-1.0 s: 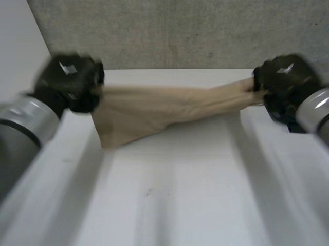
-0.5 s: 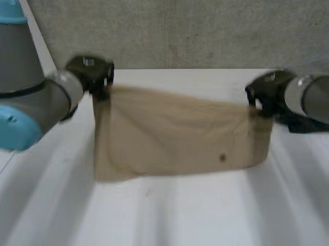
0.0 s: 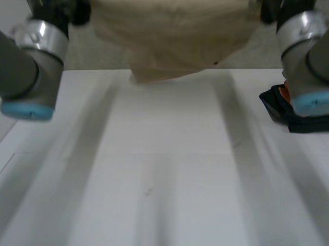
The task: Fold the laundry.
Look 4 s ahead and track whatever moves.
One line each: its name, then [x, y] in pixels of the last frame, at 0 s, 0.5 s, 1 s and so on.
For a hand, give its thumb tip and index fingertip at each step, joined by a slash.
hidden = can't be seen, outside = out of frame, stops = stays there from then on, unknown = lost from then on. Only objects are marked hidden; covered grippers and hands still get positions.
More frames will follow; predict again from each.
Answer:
khaki shorts: [175, 30] [184, 130] [187, 185] [186, 185] [185, 185] [184, 187] [184, 189] [183, 192] [181, 173]
left black-gloved robot hand: [87, 10]/[89, 1] [115, 160]/[123, 148] [119, 212]/[133, 191] [125, 160]/[144, 131] [126, 150]/[140, 133] [123, 176]/[136, 165] [120, 211]/[131, 205] [116, 245]/[127, 245] [118, 166]/[128, 151]
right black-gloved robot hand: [264, 12]/[262, 2] [256, 155]/[247, 143] [279, 215]/[259, 199] [269, 209]/[251, 194] [268, 207]/[252, 192] [270, 210]/[254, 196] [272, 213]/[257, 200] [274, 217]/[259, 204] [266, 158]/[256, 148]

